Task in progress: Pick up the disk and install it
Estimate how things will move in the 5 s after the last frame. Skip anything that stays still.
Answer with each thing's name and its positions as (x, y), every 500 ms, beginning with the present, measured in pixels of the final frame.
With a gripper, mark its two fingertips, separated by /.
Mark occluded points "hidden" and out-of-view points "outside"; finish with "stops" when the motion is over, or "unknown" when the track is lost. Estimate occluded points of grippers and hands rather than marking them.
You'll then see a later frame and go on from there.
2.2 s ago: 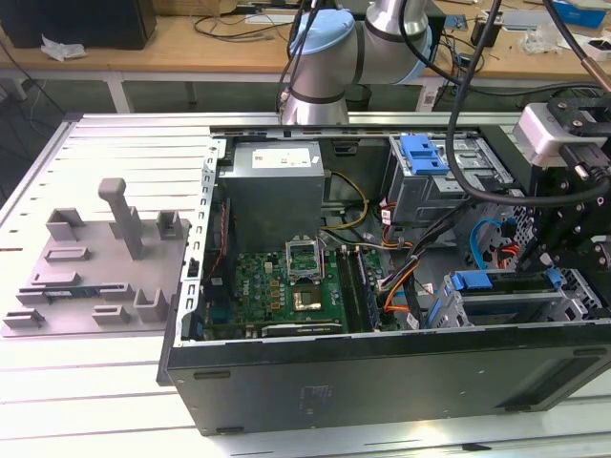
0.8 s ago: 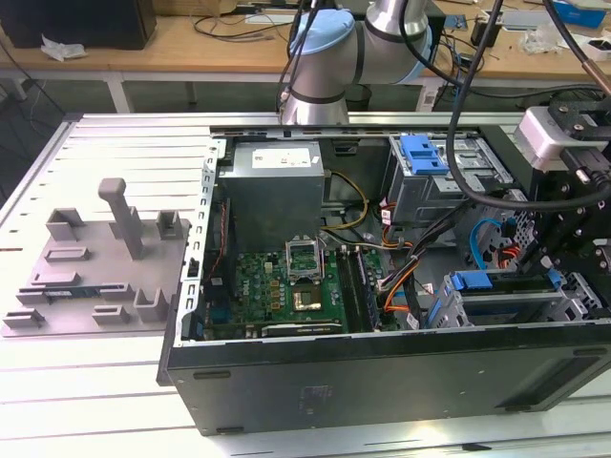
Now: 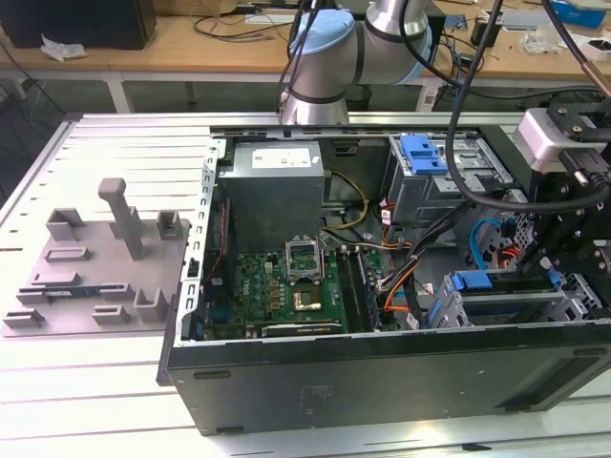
gripper: (527, 263)/(530, 268) (527, 263)/(529, 269) (526, 264)/(529, 270) (525, 265)/(528, 271) (524, 266)/(527, 272) (524, 267)/(526, 273) (525, 260)/(531, 273) (530, 249)/(539, 266) (540, 236)/(549, 253) (547, 226)/(556, 243) (548, 224)/(558, 241)

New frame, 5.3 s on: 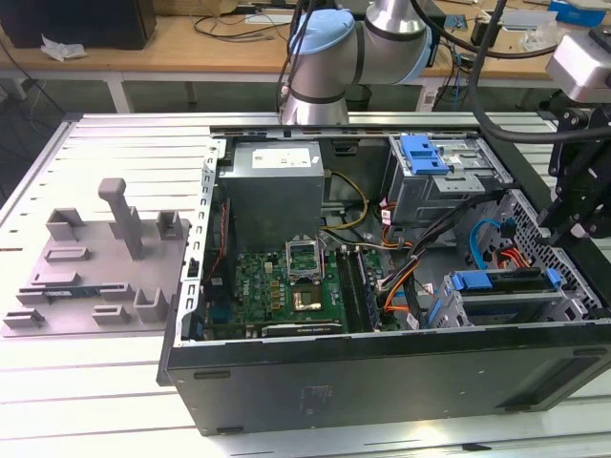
gripper: (548, 224)/(558, 241) (548, 224)/(558, 240) (546, 220)/(556, 236) (543, 218)/(554, 232) (534, 204)/(544, 217) (538, 208)/(549, 219) (531, 198)/(542, 209) (526, 197)/(537, 208) (527, 198)/(537, 209) (535, 204)/(547, 214) (535, 208)/(548, 218)

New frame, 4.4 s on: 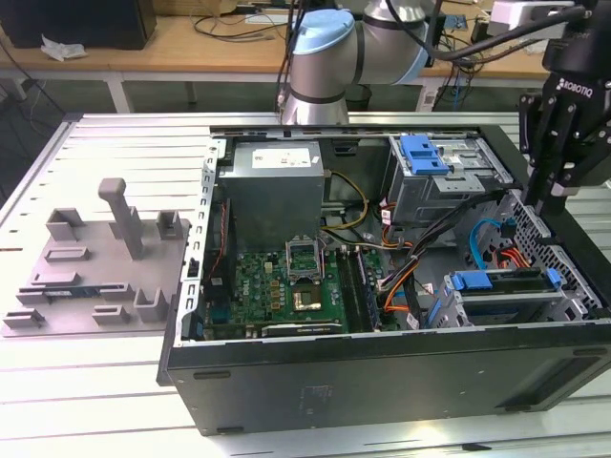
gripper: (534, 203)/(546, 213) (537, 207)/(549, 216) (531, 212)/(543, 222) (520, 222)/(532, 230) (520, 220)/(532, 229) (515, 219)/(526, 228) (507, 222)/(518, 231) (508, 225)/(519, 234) (505, 226)/(517, 235) (501, 228)/(512, 237) (500, 228)/(511, 237)

